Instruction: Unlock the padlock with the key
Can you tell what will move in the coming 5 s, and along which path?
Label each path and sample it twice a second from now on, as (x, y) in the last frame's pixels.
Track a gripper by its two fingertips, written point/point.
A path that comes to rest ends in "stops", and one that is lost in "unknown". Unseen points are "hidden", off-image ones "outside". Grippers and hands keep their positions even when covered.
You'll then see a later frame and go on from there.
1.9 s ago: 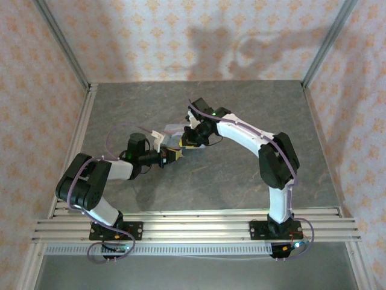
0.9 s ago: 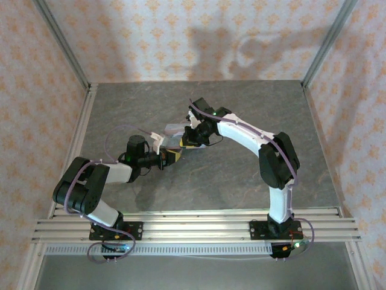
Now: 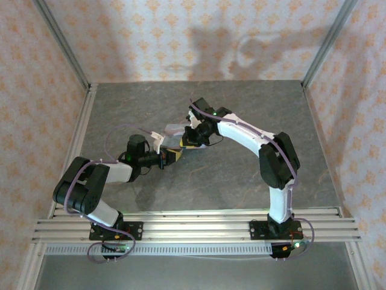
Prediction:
small blue padlock: (183, 147) (183, 147) (184, 147) (184, 147) (184, 148) (184, 149) (183, 153) (183, 155) stops
small silver key on ring: (181, 154) (182, 154) (183, 154) (183, 154) (183, 153) (183, 155) (183, 159) (183, 162) (182, 163) stops
robot's left gripper: (180, 154)/(180, 154) (180, 154)/(180, 154) (181, 153)/(181, 153) (181, 152)/(181, 152) (181, 152)/(181, 152) (181, 152)/(181, 152) (182, 157)/(182, 157) (180, 162)/(180, 162) stops
robot's right gripper: (184, 145)/(186, 146) (185, 146)/(186, 146) (185, 145)/(187, 145) (184, 145)/(186, 145) (185, 145)/(186, 145) (185, 146)/(186, 146) (185, 152)/(186, 152) (182, 155)/(188, 157) (184, 149)/(193, 152) (184, 155)/(192, 160) (179, 150)/(187, 155)

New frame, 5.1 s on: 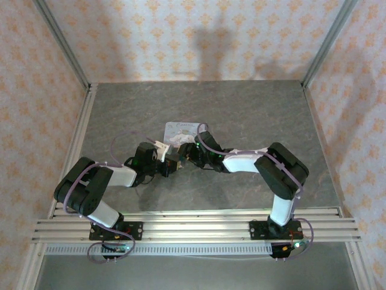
small silver key on ring: (181, 164) (180, 164) (180, 164) (179, 164) (179, 164) (179, 164) (178, 163) (176, 161) (175, 159) (178, 158) (179, 157)
robot's left gripper: (179, 164)/(179, 164) (179, 164)/(179, 164) (178, 165)/(178, 165) (177, 164)/(177, 164) (177, 164)/(177, 164) (177, 164)/(177, 164) (177, 164)/(177, 164) (176, 163)/(176, 163) (170, 160)/(176, 162) (170, 158)/(174, 159) (175, 156)/(179, 157)
robot's right gripper: (180, 151)/(187, 156) (179, 155)/(187, 160) (183, 153)/(191, 157) (176, 153)/(184, 157) (174, 157)/(182, 161) (172, 156)/(181, 159) (176, 155)/(179, 157) (177, 154)/(180, 156) (178, 152)/(180, 154) stops

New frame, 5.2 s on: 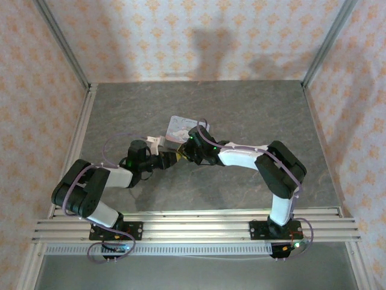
small blue padlock: (182, 152) (182, 152) (182, 152) (183, 152) (184, 152) (187, 154) (188, 156) (186, 154) stops
small silver key on ring: (179, 156) (179, 156) (179, 156) (179, 157) (182, 159) (185, 161) (188, 163) (184, 159) stops
robot's left gripper: (176, 156)/(179, 156) (177, 156)/(180, 156) (179, 157)/(179, 157) (181, 159)/(181, 159) (183, 163)/(183, 163) (182, 168)/(182, 168) (173, 157)/(179, 159) (180, 158)/(184, 157) (182, 158)/(184, 157) stops
robot's right gripper: (180, 151)/(182, 153) (180, 151)/(182, 153) (180, 150)/(182, 152) (183, 152)/(185, 154) (185, 154)/(187, 156) (186, 155)/(189, 157) (188, 157)/(190, 158) (186, 153)/(188, 155) stops

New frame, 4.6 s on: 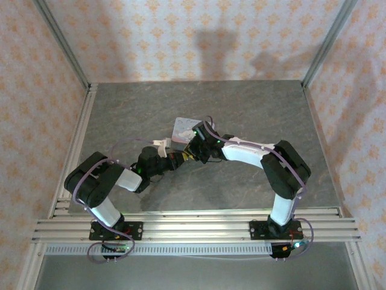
light blue cartoon tin box: (192, 135) (191, 136) (192, 139) (193, 141) (194, 141) (194, 144) stops
small blue padlock: (188, 153) (186, 153) (190, 155) (192, 157) (194, 158) (195, 159) (192, 162) stops
robot's left gripper: (186, 156)/(186, 156) (184, 156)/(184, 156) (188, 161)/(188, 161) (195, 166)/(195, 166) (193, 166)/(193, 166) (189, 169)/(189, 169) (186, 170)/(187, 170) stops
robot's right gripper: (187, 152)/(189, 153) (185, 152)/(187, 154) (188, 156)/(190, 158) (195, 160)/(197, 162) (194, 160)/(197, 162) (191, 152)/(201, 157) (195, 157)/(204, 163) (189, 160)/(197, 165) (188, 164)/(194, 169) stops

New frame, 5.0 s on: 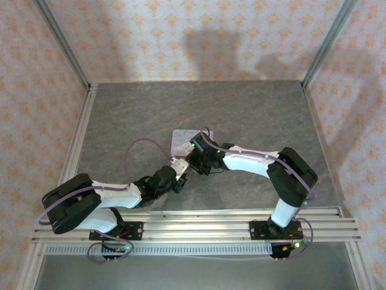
small blue padlock: (191, 164) (191, 164) (197, 163) (204, 162) (207, 161) (207, 160) (207, 159) (208, 157) (208, 156) (208, 155) (212, 151)
small silver key on ring: hidden hidden hidden (203, 170) (203, 169) (203, 168) (202, 166) (202, 164) (202, 162) (203, 159) (206, 156)
robot's left gripper: (185, 171)/(185, 171) (185, 171)/(185, 171) (183, 166)/(186, 169) (178, 166)/(182, 169) (179, 169)/(183, 172) (180, 170)/(184, 172) (180, 169)/(184, 172) (180, 168)/(184, 170) (179, 166)/(183, 169) (178, 166)/(182, 168) (175, 165)/(179, 167)
robot's right gripper: (186, 164)/(192, 168) (188, 165)/(188, 165) (193, 167)/(193, 167) (207, 164)/(207, 164) (208, 162)/(208, 162) (208, 160)/(208, 160) (209, 159)/(209, 159) (209, 158)/(209, 159) (208, 155)/(209, 155) (209, 155)/(209, 155) (214, 151)/(214, 151)

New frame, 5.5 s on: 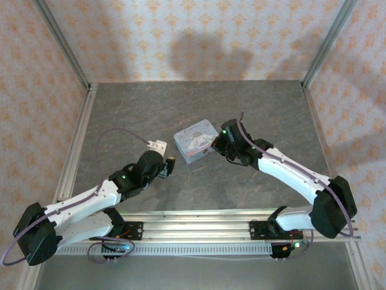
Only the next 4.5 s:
small blue padlock: (213, 146) hidden (159, 161) (155, 165) stops
small silver key on ring: (208, 152) hidden (158, 170) (154, 174) stops
robot's left gripper: (157, 154)/(171, 158) (120, 159)/(144, 154) (105, 165)/(129, 157) (106, 168)/(129, 160) (109, 157)/(134, 152) (119, 134)/(142, 131) (111, 139)/(133, 137) (109, 131)/(131, 128) (118, 137)/(139, 136) (119, 135)/(139, 134)
robot's right gripper: (215, 144)/(215, 144) (187, 154)/(187, 154) (156, 164)/(157, 164) (154, 166)/(162, 166) (159, 142)/(172, 141) (220, 129)/(244, 129) (261, 142)/(283, 147) (269, 137)/(289, 144) (267, 130)/(287, 138) (267, 131)/(287, 138)

